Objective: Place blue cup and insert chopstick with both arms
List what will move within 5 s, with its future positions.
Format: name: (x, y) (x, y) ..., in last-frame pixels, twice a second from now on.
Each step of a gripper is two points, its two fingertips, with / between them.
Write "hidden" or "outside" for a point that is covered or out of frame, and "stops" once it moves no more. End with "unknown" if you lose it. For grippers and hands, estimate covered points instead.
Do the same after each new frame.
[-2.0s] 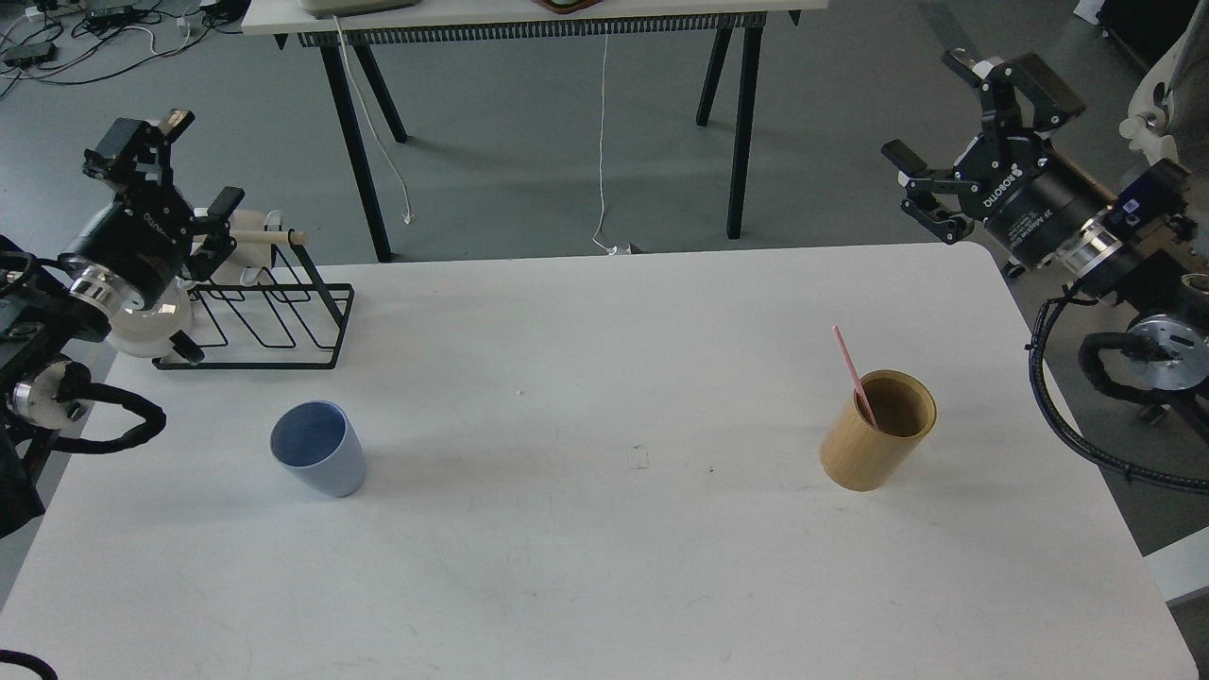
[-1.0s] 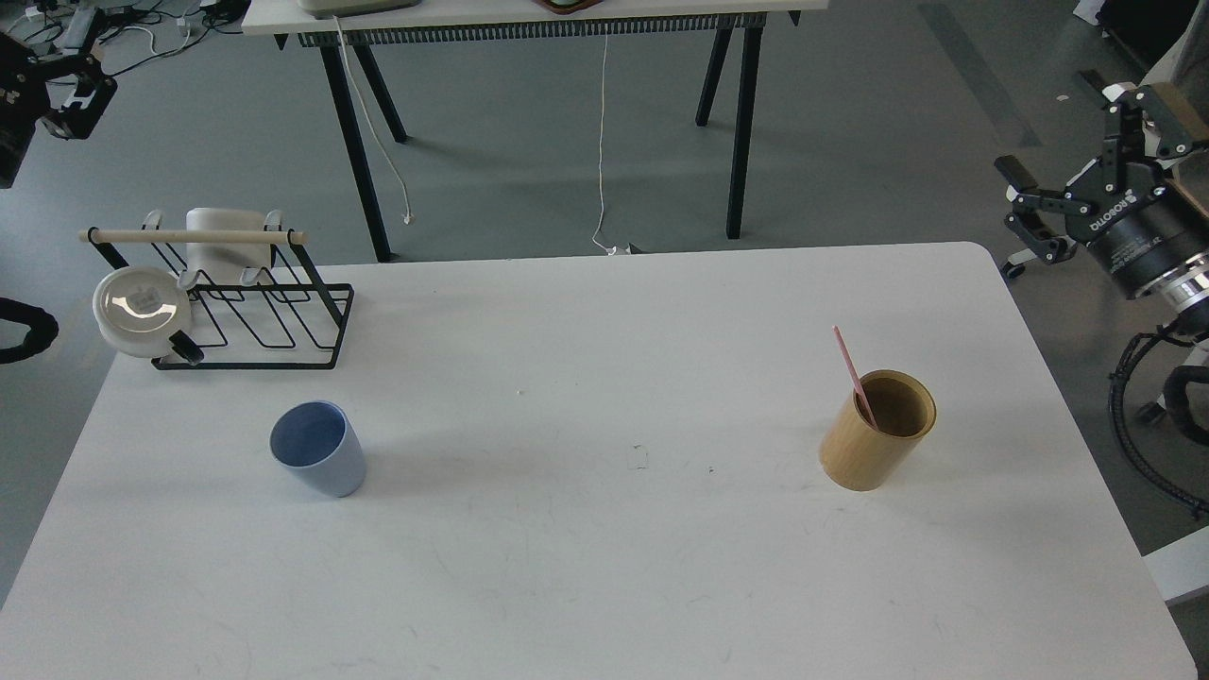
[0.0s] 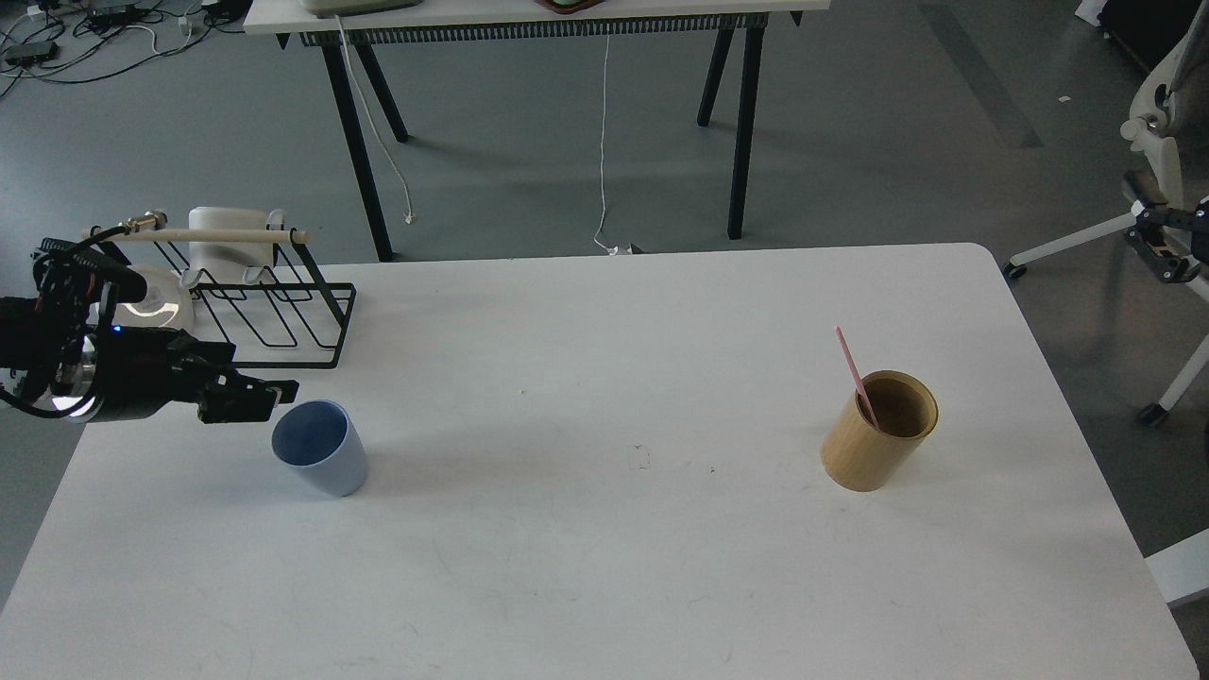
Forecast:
blue cup: (319, 448) (319, 448) (319, 448) (362, 412) (550, 392) (606, 399) (584, 393) (575, 364) (592, 400) (585, 412) (574, 429)
robot's left gripper: (288, 385)/(229, 350) (310, 431)/(260, 408) (298, 423)/(292, 420) (311, 398)/(308, 397) (530, 348)/(528, 346) (584, 367)/(581, 365) (554, 373)/(551, 371) (550, 329)/(547, 327) (588, 389)/(585, 384) (556, 366)/(553, 362) (556, 398)/(550, 392)
robot's right gripper: outside/(1137, 167) outside/(1139, 175) outside/(1137, 188) outside/(1154, 190) outside outside outside outside outside outside outside

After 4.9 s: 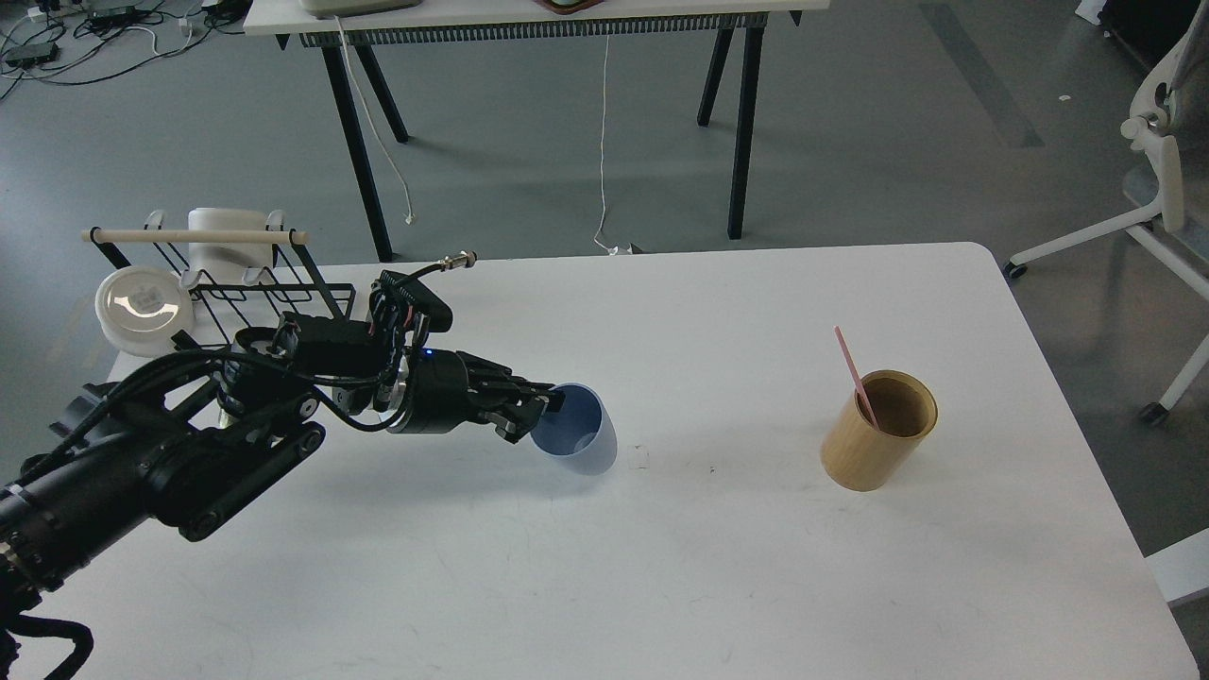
robot's left gripper: (558, 397)/(552, 391) (555, 399)/(547, 392) (569, 364)/(537, 340) (493, 168)/(466, 190) outside/(397, 62) (356, 6)/(401, 80) (356, 16)/(400, 89) (353, 29)/(398, 102) (351, 37)/(395, 109) (348, 46)/(392, 118) (357, 52)/(400, 123)
robot's right gripper: outside outside outside (1182, 122)/(1128, 204) (964, 298)/(1002, 308) (920, 322)/(973, 285) (851, 347)/(887, 311) (811, 348)/(835, 323) (819, 340)/(831, 327) (828, 334)/(836, 326) (844, 310)/(852, 301)

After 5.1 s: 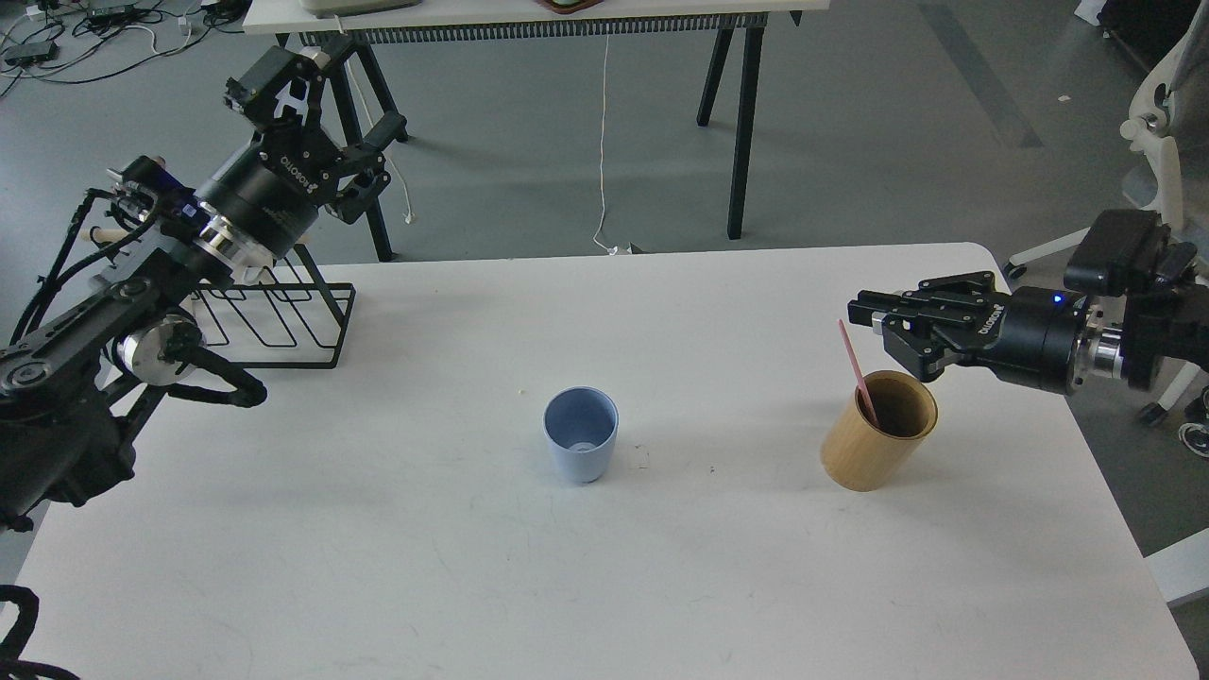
pink chopstick: (865, 391) (864, 392) (865, 391) (879, 346) (840, 222) (693, 255) (597, 307) (573, 351) (563, 391) (544, 399) (544, 399)
robot's left gripper: (359, 53)/(402, 123) (366, 61)/(408, 131) (361, 68)/(403, 137) (364, 70)/(405, 139) (342, 84)/(383, 152) (316, 113)/(357, 177) (290, 129)/(334, 192) (289, 137)/(333, 199) (291, 137)/(335, 200) (294, 123)/(339, 187) (313, 134)/(357, 198)
robot's right gripper: (842, 320)/(869, 291) (827, 357)/(854, 330) (811, 341)/(811, 340) (851, 289)/(852, 289) (819, 128)/(820, 128) (654, 175)/(654, 174) (537, 227)/(537, 227) (527, 294)/(541, 276) (521, 290)/(566, 242) (817, 25)/(818, 91) (935, 79)/(868, 159)

